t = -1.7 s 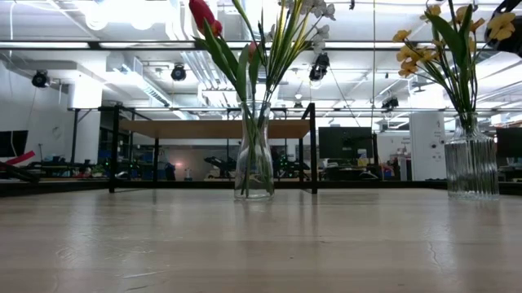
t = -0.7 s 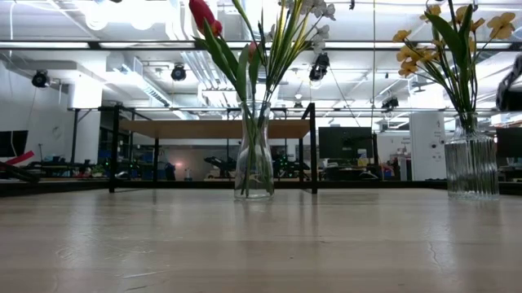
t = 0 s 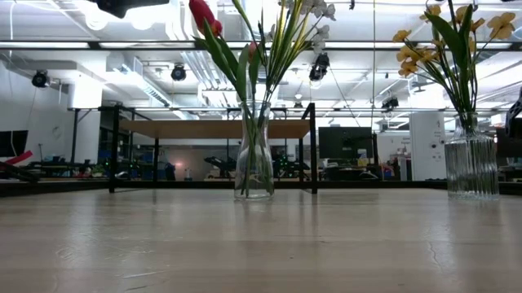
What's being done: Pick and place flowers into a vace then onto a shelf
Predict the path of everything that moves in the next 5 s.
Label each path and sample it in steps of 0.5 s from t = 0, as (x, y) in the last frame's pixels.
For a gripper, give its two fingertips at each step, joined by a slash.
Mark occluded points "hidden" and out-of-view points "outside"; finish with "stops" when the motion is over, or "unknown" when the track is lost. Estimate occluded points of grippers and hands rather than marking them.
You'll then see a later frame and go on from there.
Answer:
smooth glass vase with red and white flowers: (256, 110) (256, 110) (256, 110) (256, 110) (256, 110) (255, 111) (256, 105) (227, 68) (192, 23) (181, 46) (173, 64)
robot's left gripper: outside (163, 45)/(159, 36) (198, 102)/(203, 93) (242, 129)/(254, 130) (252, 114)/(265, 109) (254, 113)/(265, 109) (256, 112)/(263, 109) (237, 56)/(243, 48) (183, 35)/(194, 31) (162, 61)/(175, 60) (162, 70)/(175, 70)

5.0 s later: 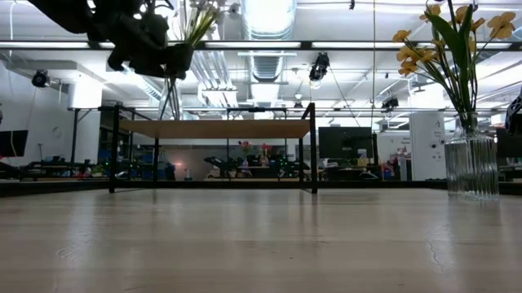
robot's left gripper: (162, 70)/(175, 70) (161, 70)/(175, 70) (155, 68)/(178, 70) (154, 53)/(175, 52) (166, 26)/(167, 9) (142, 21)/(137, 16) (132, 18)/(132, 18) (133, 22)/(133, 22) (135, 26)/(135, 26) stops
robot's right gripper: outside outside outside outside outside outside outside outside outside/(510, 4) outside/(520, 51) (507, 76)/(509, 88)

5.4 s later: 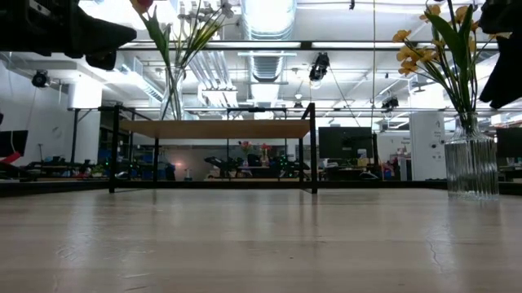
ribbed glass vase with yellow flowers: (466, 112) (466, 112) (465, 113) (465, 114) (465, 114) (458, 101) (446, 80) (405, 49) (356, 16) (322, 3) (295, 10)
robot's right gripper: (484, 100)/(495, 106) (470, 112)/(484, 117) (457, 125)/(475, 125) (453, 129)/(472, 128) (461, 131)/(471, 130) (461, 130)/(469, 130) (444, 100)/(450, 102) (404, 43)/(407, 48) (368, 5)/(370, 13) outside (296, 2)/(298, 7)

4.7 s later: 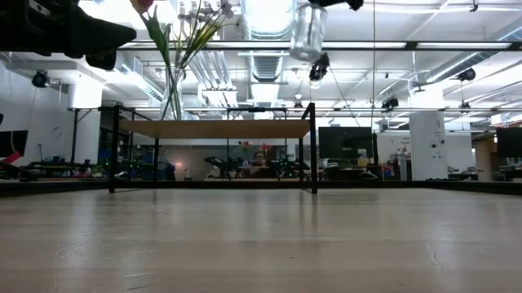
ribbed glass vase with yellow flowers: (312, 3) (283, 15) (273, 44) (266, 63) (266, 67) stops
robot's left gripper: (135, 39)/(135, 39) (131, 38)/(131, 38) (120, 48)/(120, 48) (122, 50)/(122, 50) (121, 49)/(121, 49) (121, 48)/(121, 48) (121, 50)/(121, 50) (121, 52)/(121, 52) (121, 55)/(121, 55) (123, 64)/(123, 64) (126, 68)/(126, 68)
robot's right gripper: (314, 0)/(316, 6) (286, 13)/(288, 18) (272, 41)/(275, 45) (265, 71)/(268, 74) (263, 78)/(267, 82) (273, 70)/(282, 79) (297, 28)/(298, 41) (368, 22)/(354, 36) (394, 49)/(388, 56) (408, 52)/(408, 53) (409, 64)/(409, 64)

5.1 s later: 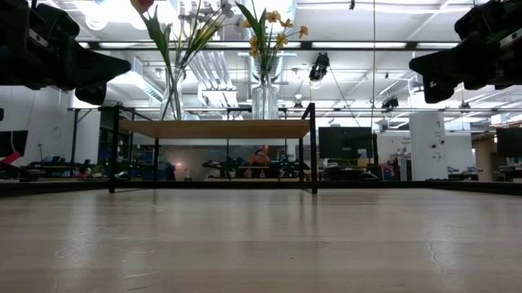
robot's right gripper: (409, 65)/(409, 65) (410, 56)/(410, 56) (411, 64)/(411, 64) (420, 48)/(420, 48) (419, 52)/(419, 52) stops

